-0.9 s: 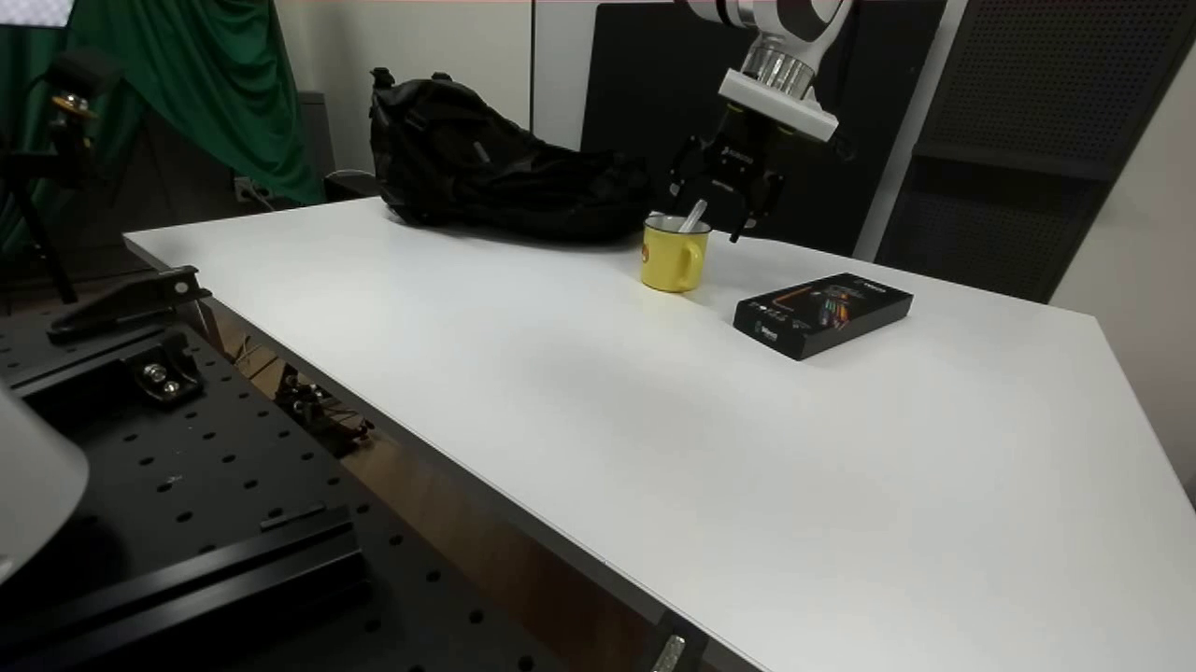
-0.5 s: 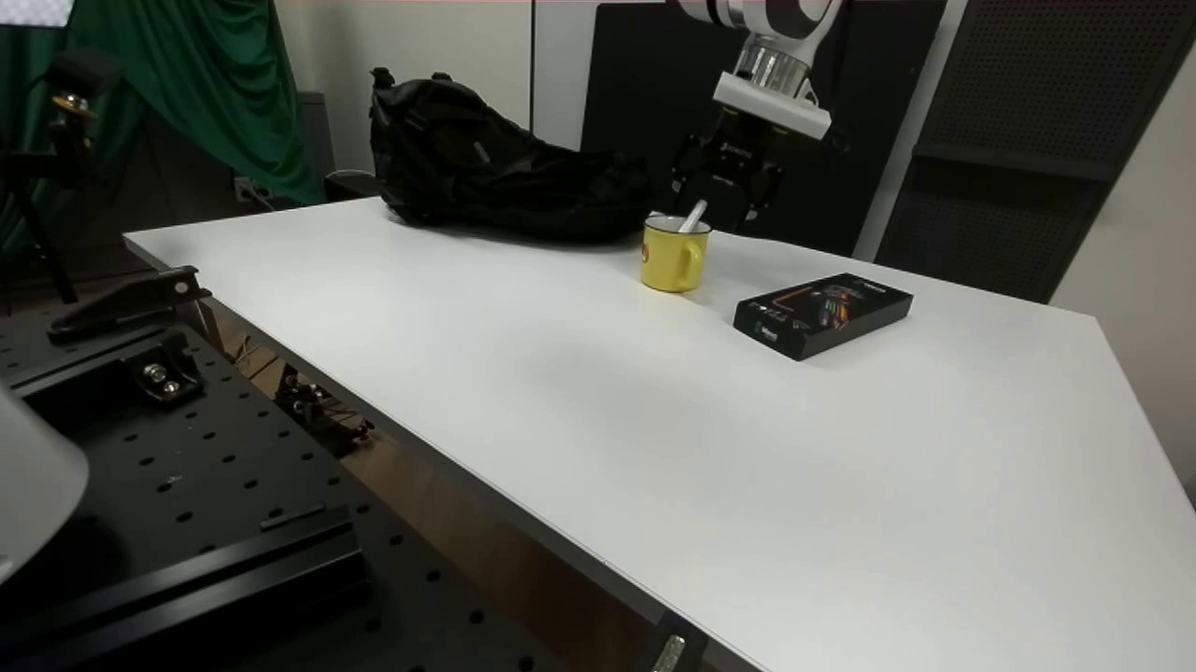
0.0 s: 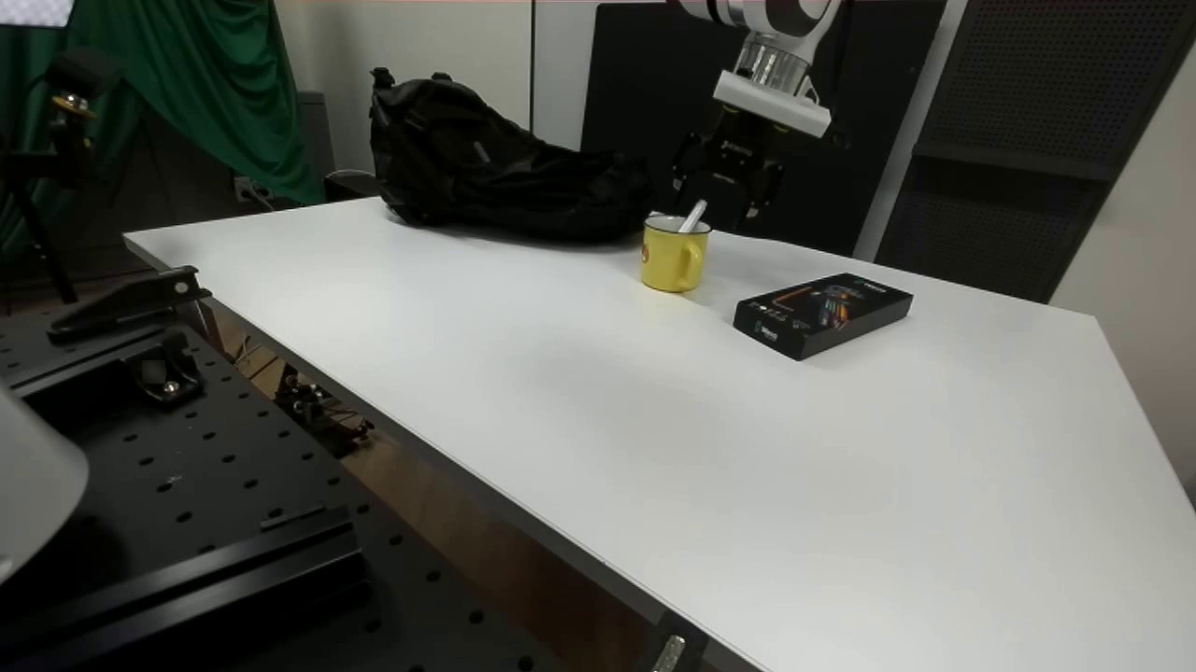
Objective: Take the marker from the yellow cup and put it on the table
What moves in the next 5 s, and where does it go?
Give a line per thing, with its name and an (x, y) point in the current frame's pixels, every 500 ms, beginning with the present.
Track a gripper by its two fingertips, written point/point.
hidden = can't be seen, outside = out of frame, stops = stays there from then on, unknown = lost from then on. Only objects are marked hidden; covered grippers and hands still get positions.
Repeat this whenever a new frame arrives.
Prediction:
black robot gripper: (675, 192)/(744, 226) (675, 192)/(746, 223) (677, 191)/(748, 219) (674, 193)/(743, 216) (681, 197)/(732, 214) (688, 201)/(720, 212) (690, 202)/(716, 211) (678, 195)/(731, 213) (670, 189)/(743, 213) (680, 197)/(726, 215) (695, 199)/(712, 207)

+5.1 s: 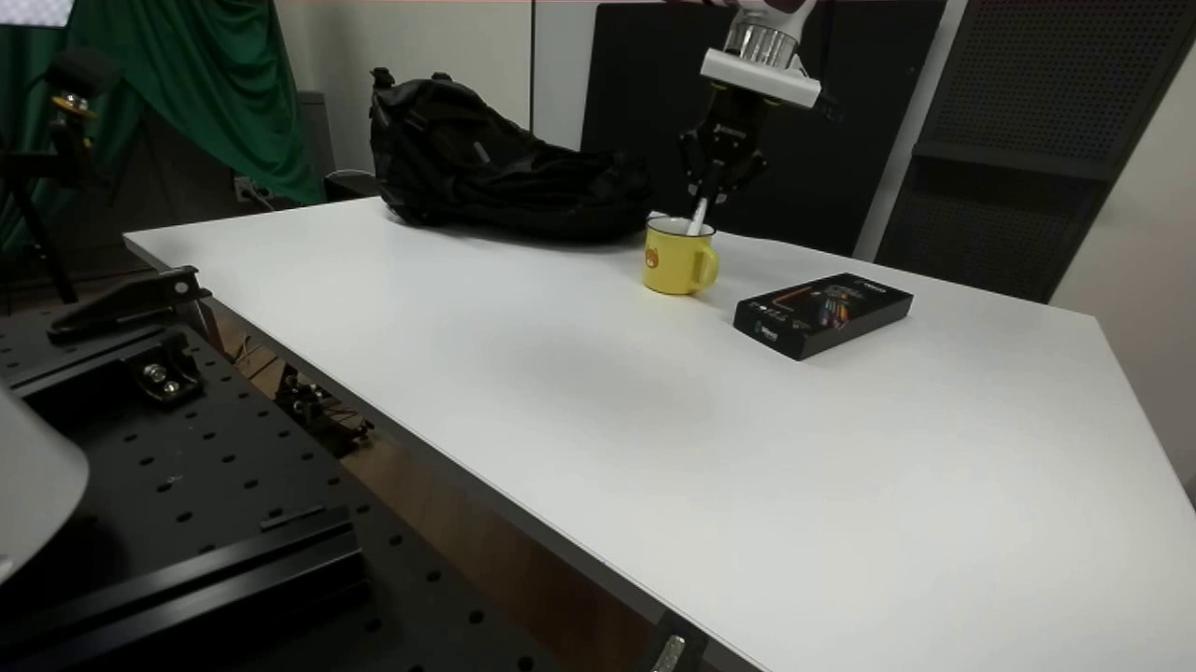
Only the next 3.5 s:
white marker with blue cap: (690, 239) (672, 211) (654, 183) (635, 161) (597, 218) (559, 276) (553, 281) (550, 282)
black robot gripper: (697, 200)/(710, 205) (679, 172)/(692, 179) (660, 145)/(674, 152) (641, 122)/(656, 130) (606, 156)/(634, 176) (570, 190)/(613, 223) (597, 176)/(651, 205) (628, 158)/(694, 183)

